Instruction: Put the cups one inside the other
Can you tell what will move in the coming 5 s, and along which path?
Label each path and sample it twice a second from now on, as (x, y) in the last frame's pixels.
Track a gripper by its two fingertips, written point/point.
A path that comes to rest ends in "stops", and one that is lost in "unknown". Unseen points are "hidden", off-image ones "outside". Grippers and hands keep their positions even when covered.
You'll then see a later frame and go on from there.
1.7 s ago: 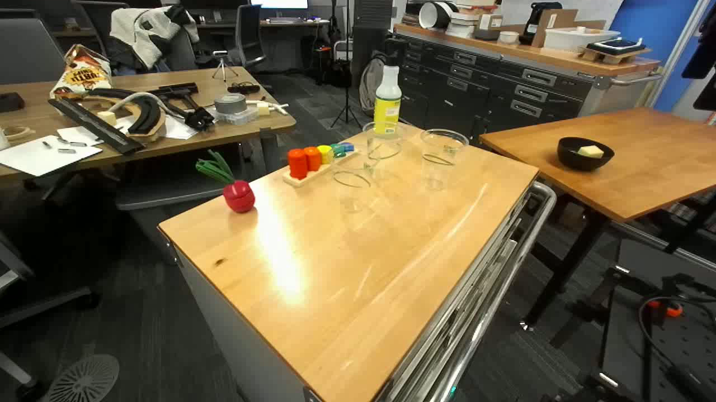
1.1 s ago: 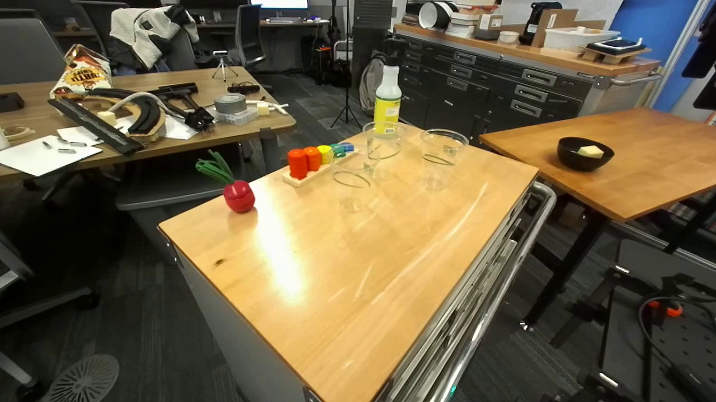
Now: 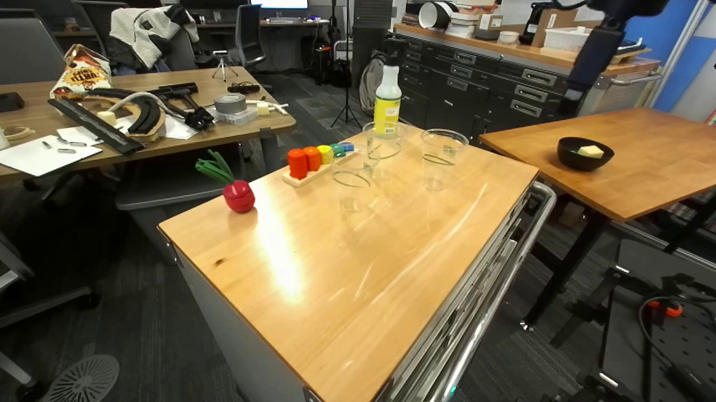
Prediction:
clear plastic cup: (441, 159) (441, 159) (441, 159) (441, 159) (441, 159) (445, 157) (434, 110) (414, 74) (395, 86) (393, 106) (400, 128)
gripper: (573, 98)/(563, 117) (502, 108)/(481, 123) (479, 118)/(456, 131) (472, 133)/(448, 144) (464, 149)/(452, 153) (461, 153)/(460, 154) (463, 119)/(461, 119) (428, 60)/(426, 60) (416, 86)/(414, 86) (406, 97)/(404, 97) (413, 116)/(411, 116)

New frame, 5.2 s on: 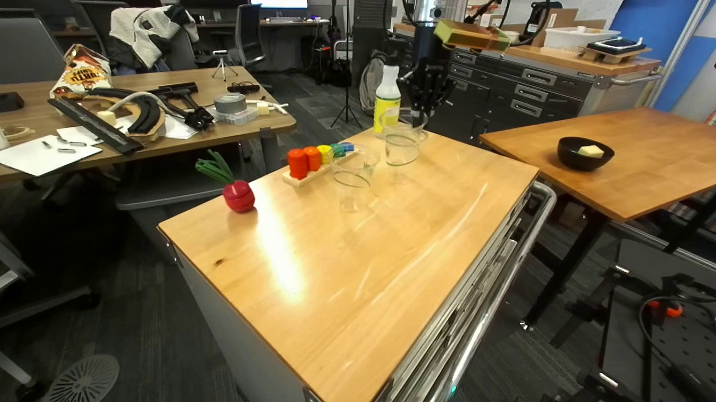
clear plastic cup: (403, 137) (403, 147) (401, 150) (399, 152) (392, 150) (392, 150) (392, 150) (393, 149) (397, 148) (396, 121) (374, 90)
clear plastic cup: (399, 155) (401, 155) (399, 154) (398, 154) (390, 152) (390, 152) (390, 152) (391, 151) (396, 150) (395, 124) (374, 94)
gripper: (423, 130)/(418, 130) (429, 129)/(407, 131) (435, 114)/(404, 117) (448, 132)/(418, 137) (436, 134)/(407, 138) (433, 134)/(403, 138) (426, 136)/(397, 139) (409, 140)/(396, 142) (410, 142)/(408, 143) (414, 117)/(412, 117) (392, 76)/(390, 76)

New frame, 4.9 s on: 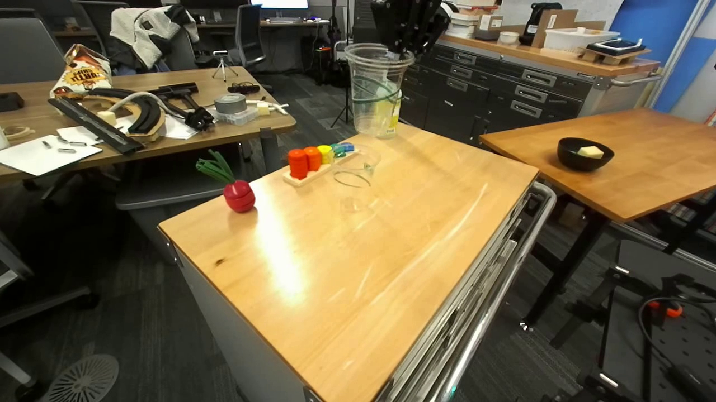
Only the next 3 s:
clear plastic cup: (376, 86) (368, 100) (361, 114) (363, 128) (365, 144) (365, 166) (366, 171)
clear plastic cup: (376, 90) (368, 105) (360, 119) (362, 132) (364, 147) (365, 169) (366, 173)
gripper: (396, 83)/(394, 83) (389, 93)/(387, 93) (377, 110)/(374, 110) (380, 120)/(378, 121) (381, 137)/(379, 138) (385, 148)/(373, 151) (392, 104)/(360, 109)

